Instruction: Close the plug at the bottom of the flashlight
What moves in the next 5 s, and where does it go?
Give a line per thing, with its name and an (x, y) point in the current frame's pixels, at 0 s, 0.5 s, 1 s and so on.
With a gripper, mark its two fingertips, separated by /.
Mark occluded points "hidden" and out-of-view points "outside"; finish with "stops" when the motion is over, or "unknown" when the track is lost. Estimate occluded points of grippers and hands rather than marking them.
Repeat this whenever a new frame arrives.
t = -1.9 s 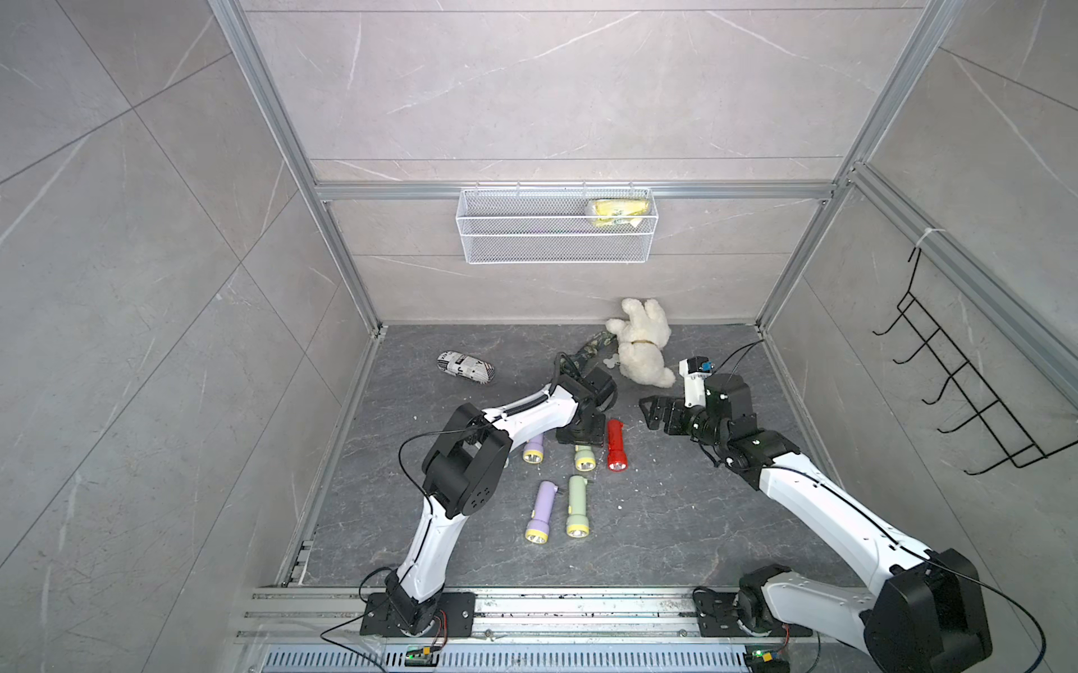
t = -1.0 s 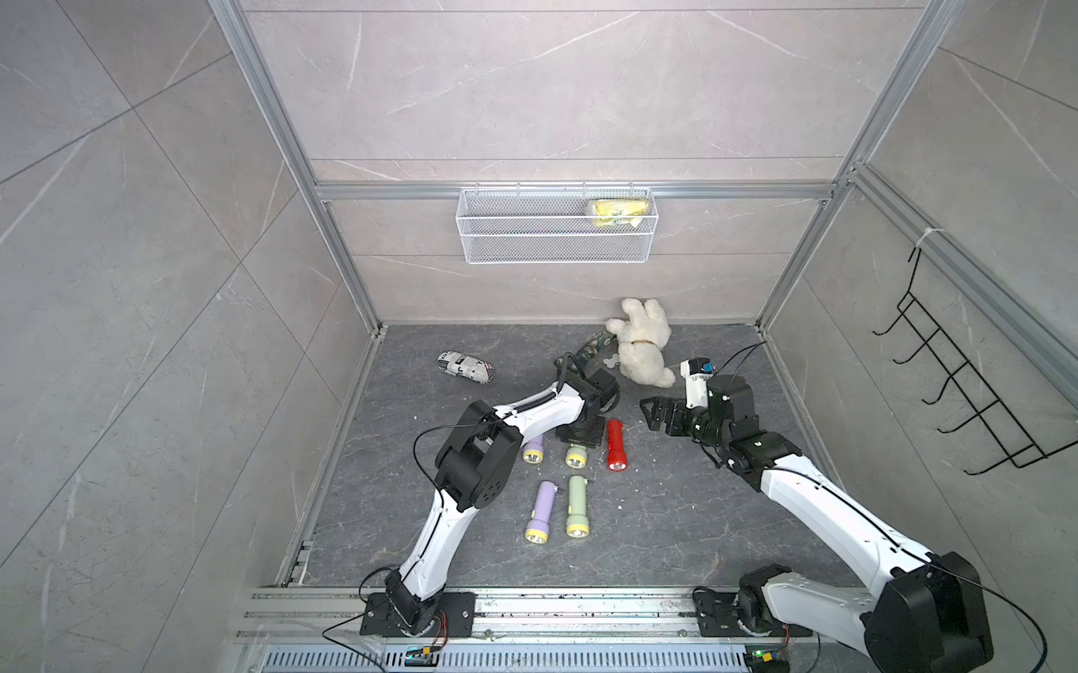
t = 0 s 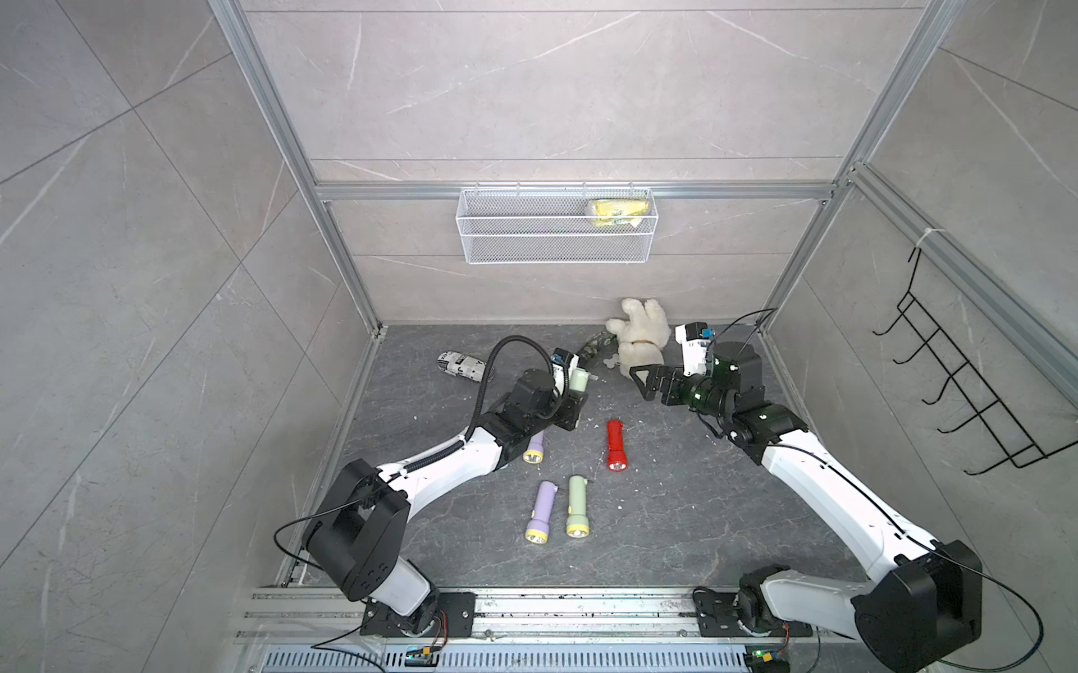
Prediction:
pale green flashlight: (574, 394) (567, 400) (578, 412) (581, 420) (582, 421) (584, 426) (584, 426) (584, 428) (584, 433) (583, 437) (586, 425)
robot's left gripper: (571, 389)/(585, 394) (571, 393)/(580, 401) (585, 403)/(591, 415) (589, 410)/(594, 424) (589, 410)/(594, 424) (595, 416)/(598, 432) (595, 416)/(599, 431) (595, 416)/(599, 431) (593, 423)/(596, 438) (592, 427)/(595, 442) (594, 411)/(597, 428)
robot's right gripper: (631, 370)/(664, 370) (613, 373)/(633, 366) (599, 391)/(607, 379) (589, 398)/(593, 387) (590, 404)/(591, 396) (591, 395)/(588, 386) (591, 403)/(587, 394) (588, 403)/(585, 396) (581, 402)/(579, 398) (576, 399)/(576, 398) (593, 382)/(595, 380)

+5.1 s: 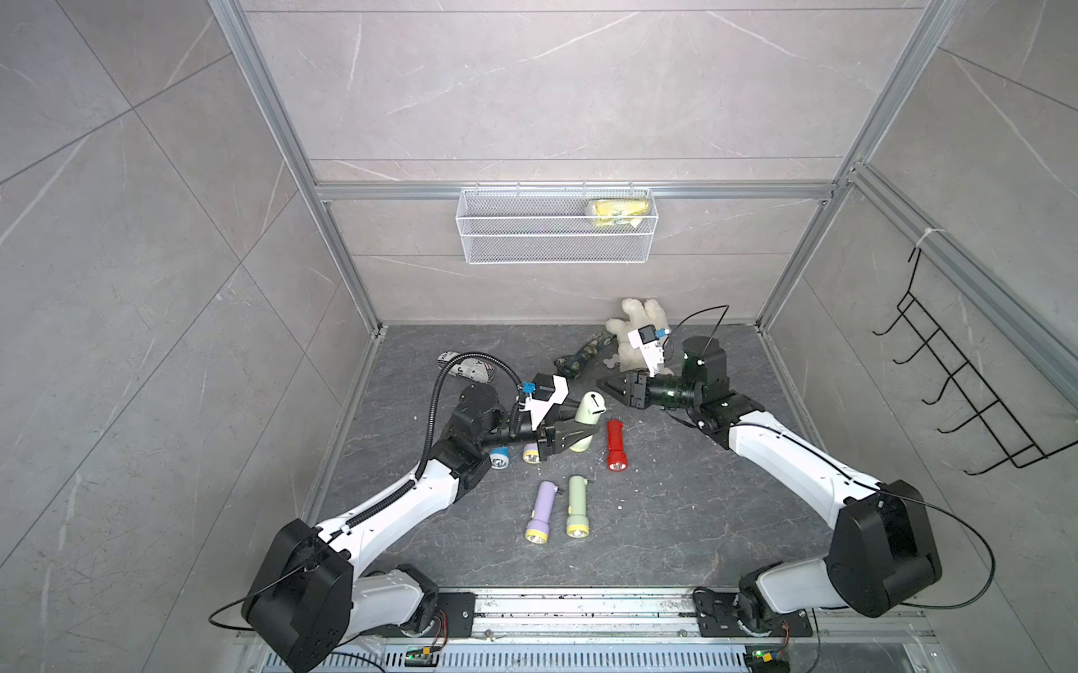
pale green flashlight: (586, 422) (581, 397) (576, 427) (576, 432) (576, 437) stops
robot's left gripper: (593, 409)/(597, 426) (581, 392)/(593, 397) (573, 422)/(587, 423) (573, 435)/(587, 436) (567, 435)/(590, 436) (584, 419)/(610, 421) (604, 433)/(628, 436) (609, 440)/(627, 442) (609, 442)/(627, 446) (611, 447)/(625, 450) (619, 418)/(633, 424)
robot's right gripper: (597, 382)/(603, 381) (629, 391)/(654, 391) (643, 399)/(670, 399) (646, 398)/(673, 397) (648, 398)/(675, 398) (655, 399)/(684, 399) (657, 398)/(698, 401) (660, 396)/(701, 400) (660, 396)/(701, 400) (661, 396)/(702, 400) (668, 390)/(710, 396)

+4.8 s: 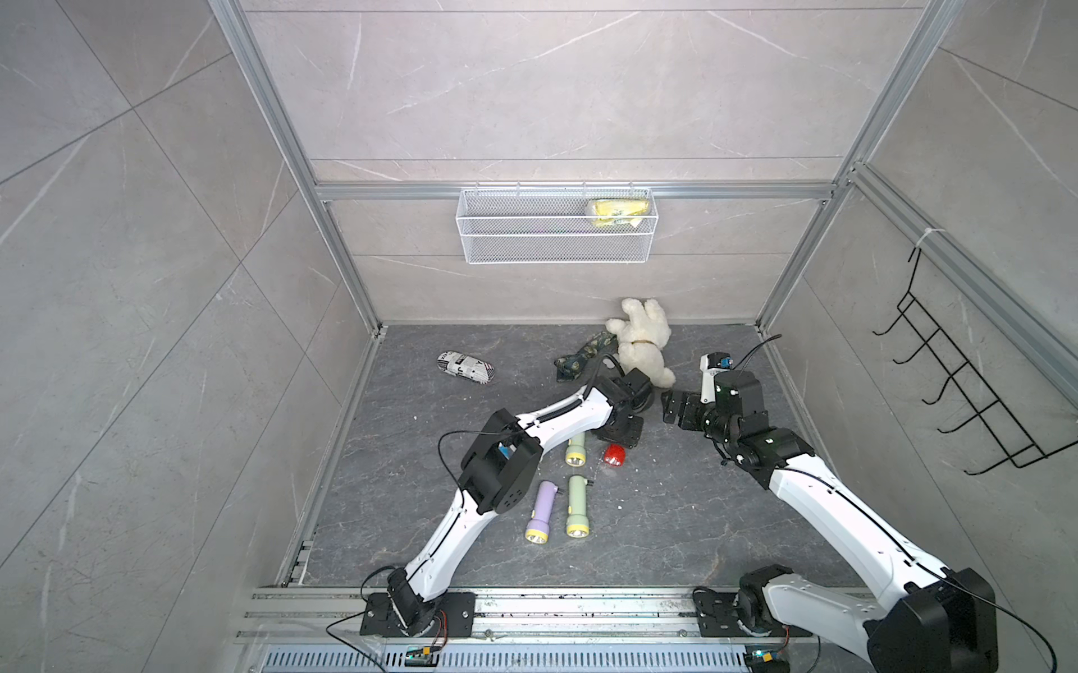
red flashlight: (618, 441) (610, 407) (588, 404) (578, 408) (585, 419) (586, 422) (586, 425) (586, 427) (585, 432) (584, 436) (584, 416)
robot's left gripper: (617, 438)/(631, 442) (610, 393)/(625, 400) (576, 393)/(589, 400) (588, 405)/(594, 416) (594, 409)/(598, 423) (596, 412)/(599, 427) (596, 413)/(599, 428) (595, 416)/(597, 431) (590, 423)/(592, 437) (594, 426)/(594, 441) (595, 404)/(595, 423)
robot's right gripper: (663, 395)/(704, 400) (663, 376)/(704, 381) (636, 367)/(670, 366) (607, 384)/(621, 368) (591, 397)/(596, 382) (592, 396)/(591, 385) (588, 399)/(588, 389) (584, 398)/(583, 391) (577, 404)/(576, 397) (572, 409)/(572, 405) (571, 426)/(573, 423)

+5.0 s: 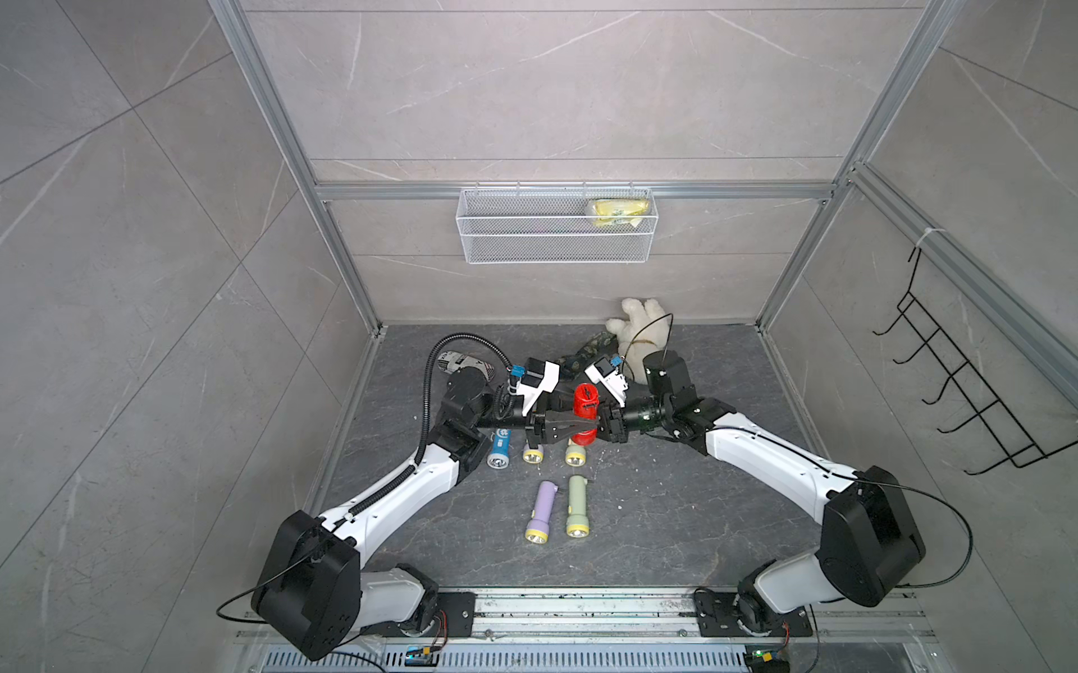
red flashlight: (584, 416) (588, 421) (590, 422) (590, 427) (590, 431) (589, 434) (588, 437) stops
robot's left gripper: (595, 404)/(595, 423) (598, 412)/(597, 429) (601, 416)/(600, 432) (602, 419)/(601, 434) (602, 421)/(600, 436) (598, 427)/(597, 442) (597, 424)/(597, 438) (598, 427)/(596, 442) stops
robot's right gripper: (571, 426)/(573, 423) (601, 400)/(607, 388) (605, 398)/(609, 380) (593, 401)/(595, 384) (591, 401)/(593, 389) (586, 405)/(587, 395) (585, 398)/(585, 392) (585, 403)/(587, 389) (588, 410)/(588, 394) (590, 416)/(588, 399) (582, 419)/(581, 408)

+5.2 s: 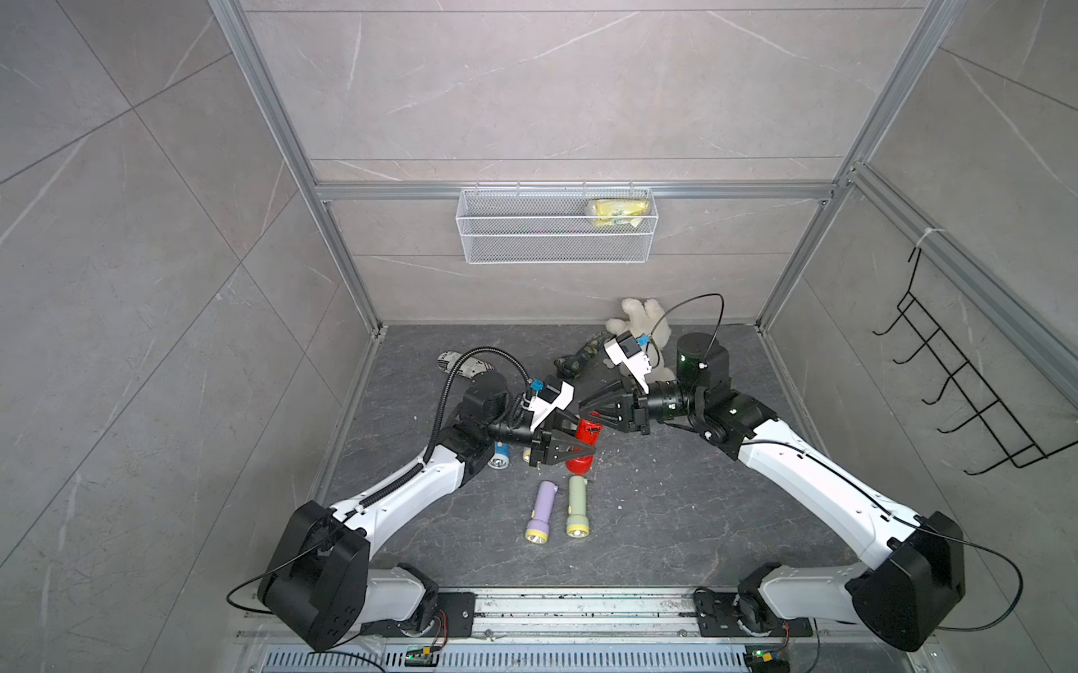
red flashlight: (583, 444) (582, 444) (583, 431) (569, 424) (529, 444) (496, 500) (501, 515) stops
robot's left gripper: (596, 434)/(595, 449) (594, 438)/(593, 453) (594, 429)/(593, 446) (581, 400)/(587, 415) (524, 436)/(538, 440) (487, 502)/(503, 501) (497, 516)/(513, 514) (493, 513)/(521, 512) (504, 480)/(533, 481) (527, 500)/(557, 504) (532, 502)/(555, 507)
robot's right gripper: (579, 415)/(578, 408) (574, 406)/(574, 404) (572, 409)/(574, 403) (589, 408)/(607, 401) (604, 397)/(643, 391) (615, 403)/(654, 396) (619, 400)/(660, 394) (622, 397)/(663, 392) stops

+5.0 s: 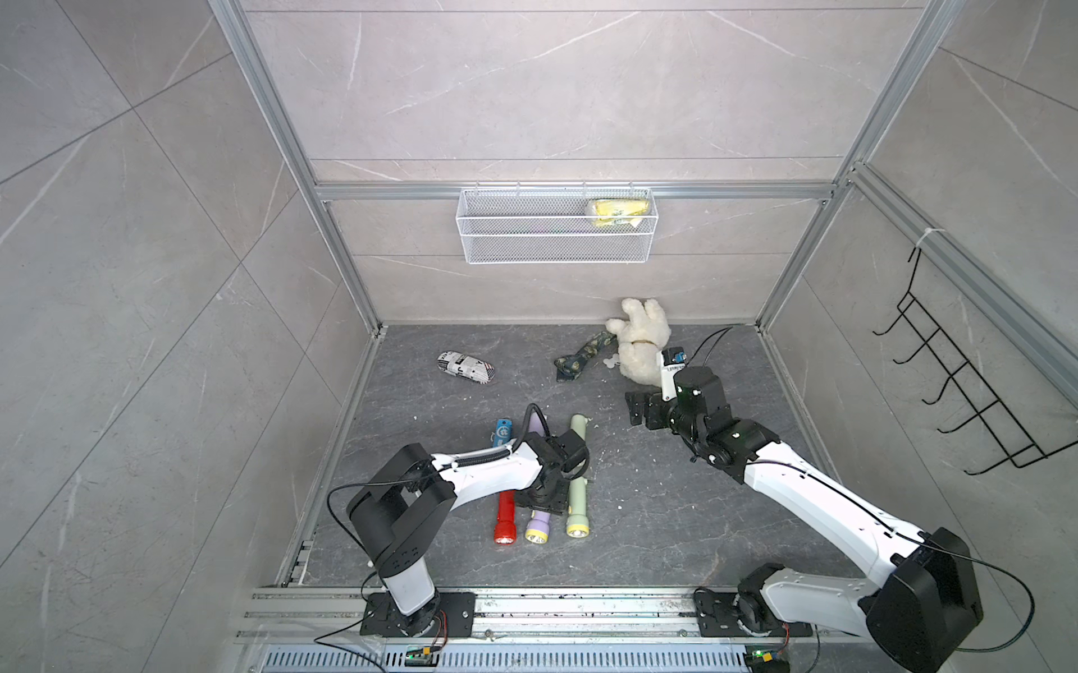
purple flashlight: (541, 511) (541, 511) (541, 508) (548, 458) (561, 444) (575, 439) stops
robot's left gripper: (532, 502)/(555, 507) (535, 505)/(556, 510) (538, 500)/(553, 505) (547, 437)/(562, 444) (553, 399)/(567, 407) (586, 420)/(592, 434) (592, 423)/(597, 439) stops
robot's right gripper: (627, 395)/(668, 389) (628, 394)/(669, 389) (628, 394)/(670, 389) (628, 387)/(669, 382) (620, 391)/(658, 381) (590, 414)/(603, 392) (588, 420)/(591, 399) (587, 420)/(588, 403) (584, 418)/(583, 404) (580, 422)/(578, 412) (575, 419)/(573, 411)

